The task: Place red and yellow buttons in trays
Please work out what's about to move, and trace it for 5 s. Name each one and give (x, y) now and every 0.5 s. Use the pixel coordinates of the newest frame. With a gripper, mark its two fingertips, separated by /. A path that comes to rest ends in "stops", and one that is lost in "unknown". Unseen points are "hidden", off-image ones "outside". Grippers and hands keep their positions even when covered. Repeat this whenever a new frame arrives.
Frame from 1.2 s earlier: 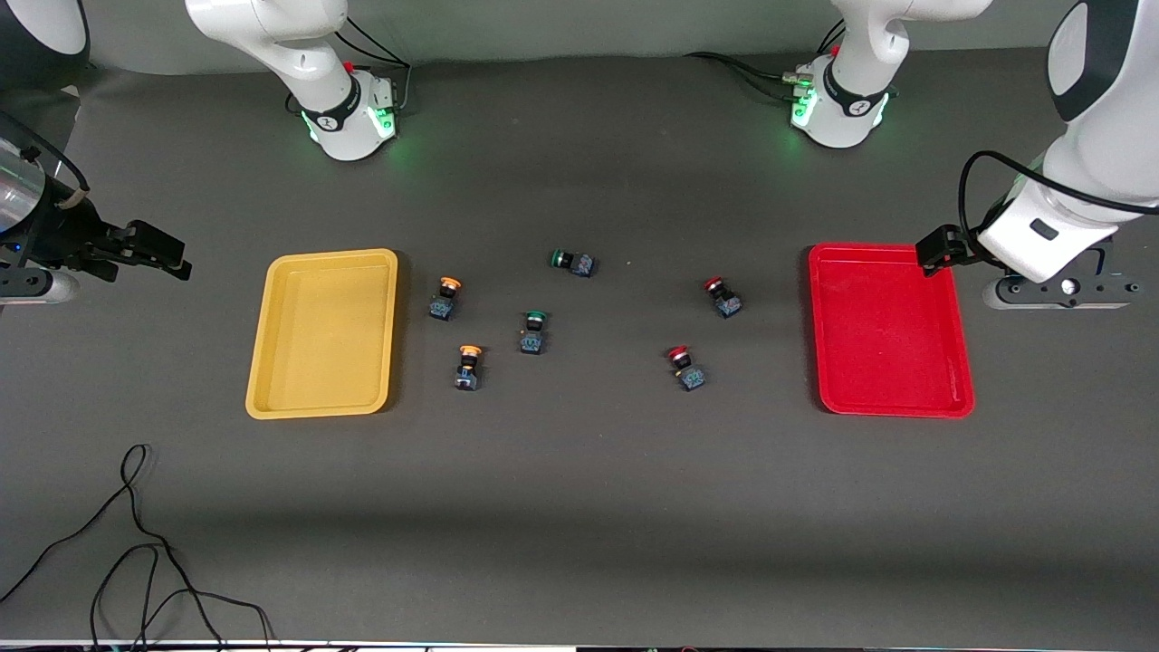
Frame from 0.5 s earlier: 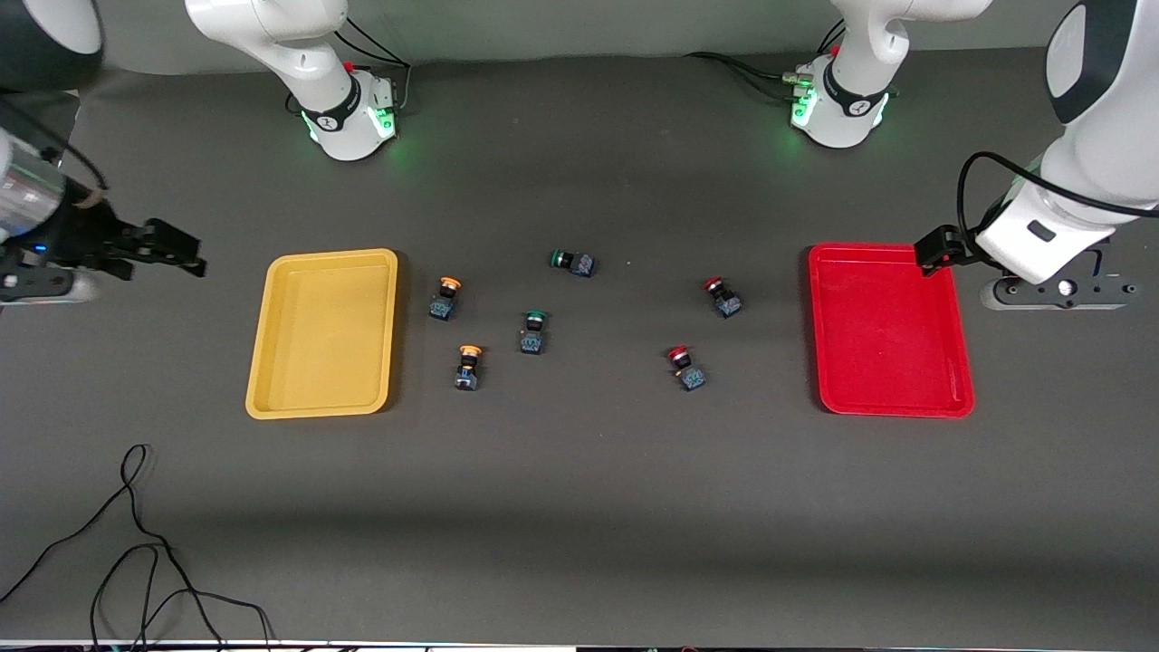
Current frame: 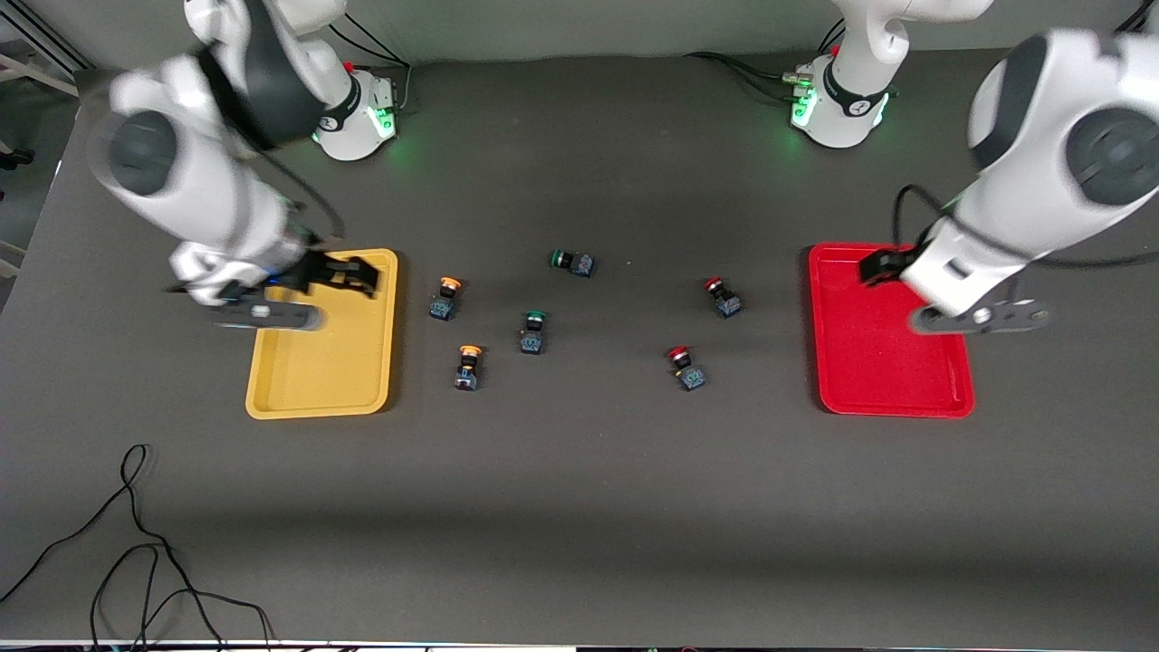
yellow push button: (444, 297) (444, 297) (444, 297) (444, 297) (446, 297) (434, 299) (365, 301) (317, 304) (329, 309) (331, 312) hidden
red push button: (723, 297) (723, 297) (723, 297) (723, 297) (737, 284) (802, 267) (875, 295) (856, 304) hidden hidden (855, 306)
robot's left gripper: (873, 282)/(942, 278) (763, 313)/(817, 303) (723, 315)/(768, 300) (710, 312)/(748, 297) (717, 305)/(736, 297) (824, 283)/(848, 276) (860, 305)/(883, 299) (842, 307)/(885, 297) (847, 307)/(904, 295) (749, 361)/(804, 344) (674, 391)/(718, 372)
robot's right gripper: (312, 290)/(371, 293) (376, 299)/(428, 305) (410, 300)/(458, 305) (414, 303)/(459, 309) (418, 306)/(461, 311) (430, 310)/(449, 312) (340, 316)/(361, 320) (311, 315)/(331, 317) (308, 317)/(342, 321) (323, 349)/(371, 352) (424, 378)/(474, 383)

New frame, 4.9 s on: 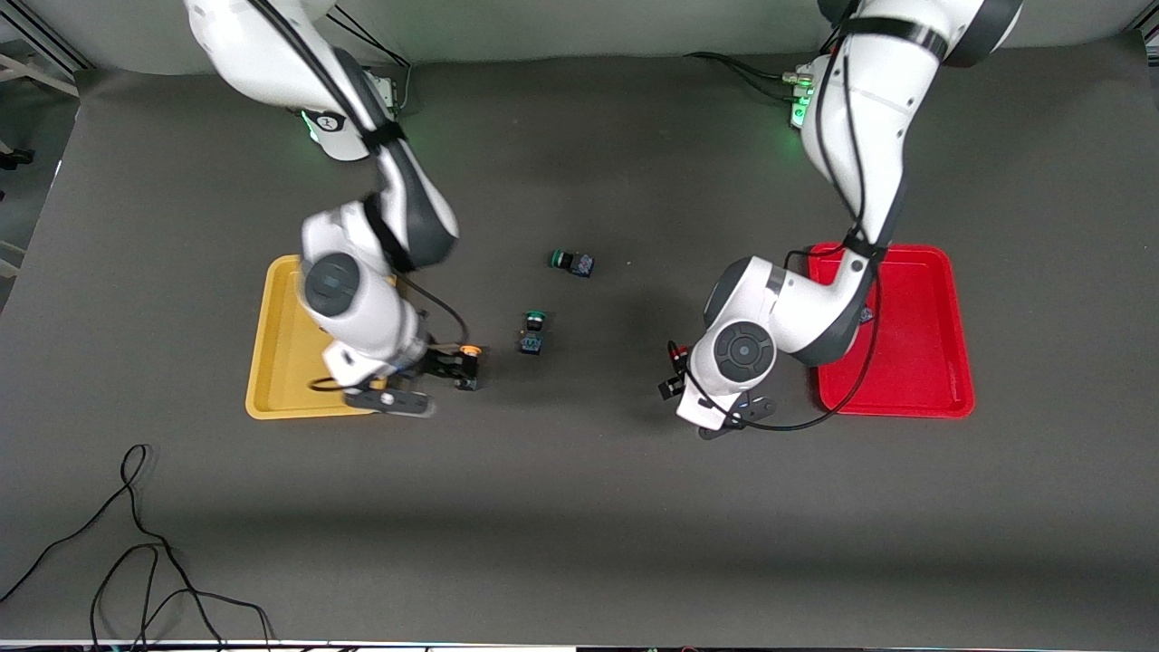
yellow push button: (467, 366) (467, 366) (467, 366) (462, 366) (372, 364) (347, 362) stops
red push button: (686, 368) (686, 368) (752, 344) (900, 347) stops
robot's left gripper: (677, 388)/(722, 369) (677, 385)/(703, 374) (740, 364)/(761, 356) (896, 359)/(919, 355) (900, 357)/(930, 353) (910, 339)/(968, 333) (912, 303)/(979, 296) (944, 271)/(1018, 266) (959, 270)/(1036, 265) stops
robot's right gripper: (411, 374)/(462, 379) (442, 377)/(489, 384) (442, 370)/(484, 377) (454, 374)/(470, 376) (360, 375)/(378, 378) (337, 363)/(353, 365) (318, 361)/(354, 365) (245, 351)/(292, 355) (150, 309)/(209, 306) (123, 282)/(188, 274) (125, 278)/(195, 268)

